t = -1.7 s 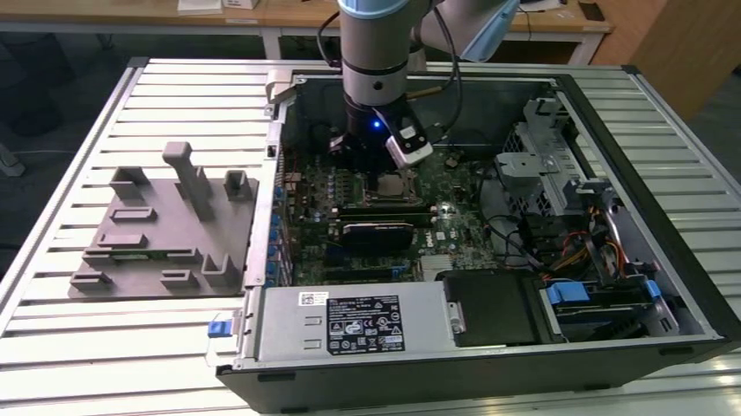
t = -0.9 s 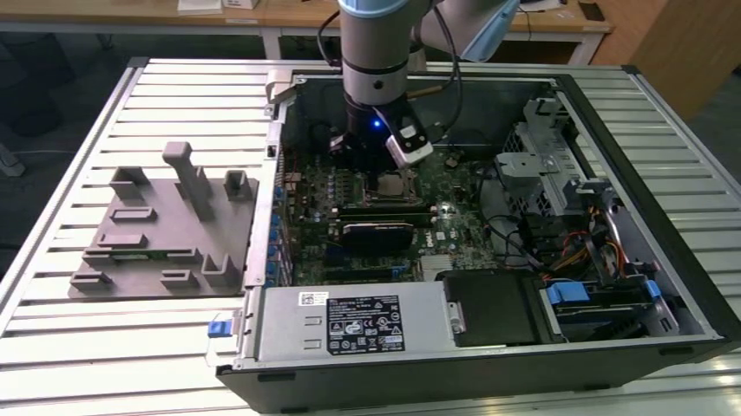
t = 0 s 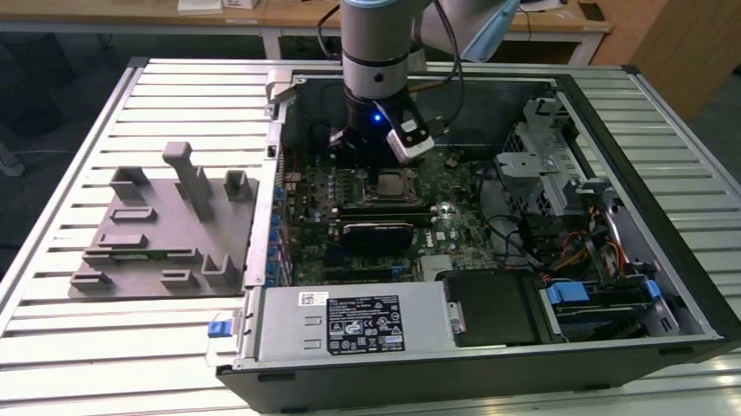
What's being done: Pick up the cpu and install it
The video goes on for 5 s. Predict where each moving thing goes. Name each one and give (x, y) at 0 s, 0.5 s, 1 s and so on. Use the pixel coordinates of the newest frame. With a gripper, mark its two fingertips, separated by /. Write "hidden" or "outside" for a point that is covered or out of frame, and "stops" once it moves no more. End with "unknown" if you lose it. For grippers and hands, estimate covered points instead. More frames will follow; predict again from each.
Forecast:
gripper: (373, 182)/(373, 182) (374, 179)/(373, 179) (374, 176)/(373, 176) (374, 175)/(374, 175) (376, 175)/(375, 175) (381, 175)/(381, 175) (388, 174)/(387, 174) stops

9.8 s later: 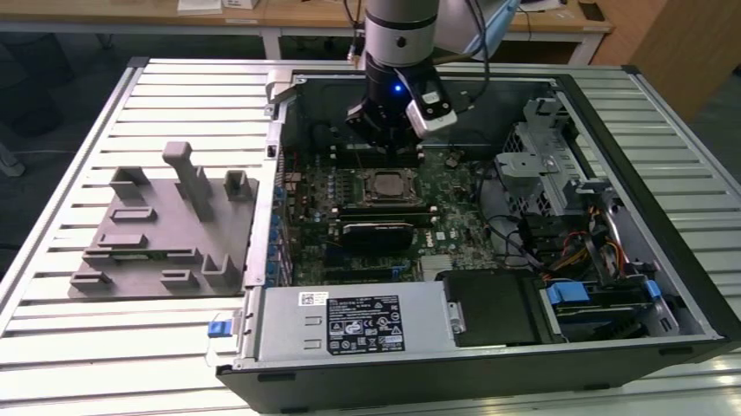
gripper: (392, 163)/(391, 163) (384, 163)/(384, 163) (379, 163)/(379, 163) (374, 163)/(373, 163) (368, 163)/(367, 163) (362, 163)/(362, 163) (358, 163)/(358, 163) (355, 163)/(355, 163) (353, 163)/(352, 163) stops

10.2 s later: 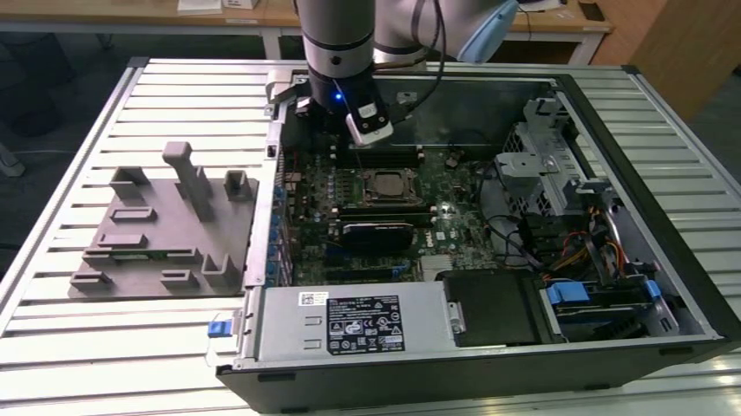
metal CPU socket lever: (357, 156) (359, 155) (365, 155) (373, 157) (383, 162) stops
gripper: (345, 145)/(344, 145) (351, 145)/(350, 145) (358, 145)/(357, 145) (365, 145)/(365, 145) (373, 145)/(373, 145) (380, 145)/(380, 145) (383, 146)/(382, 146) (384, 146)/(383, 146) (385, 146)/(384, 146) (388, 147)/(388, 147) (392, 148)/(392, 148)

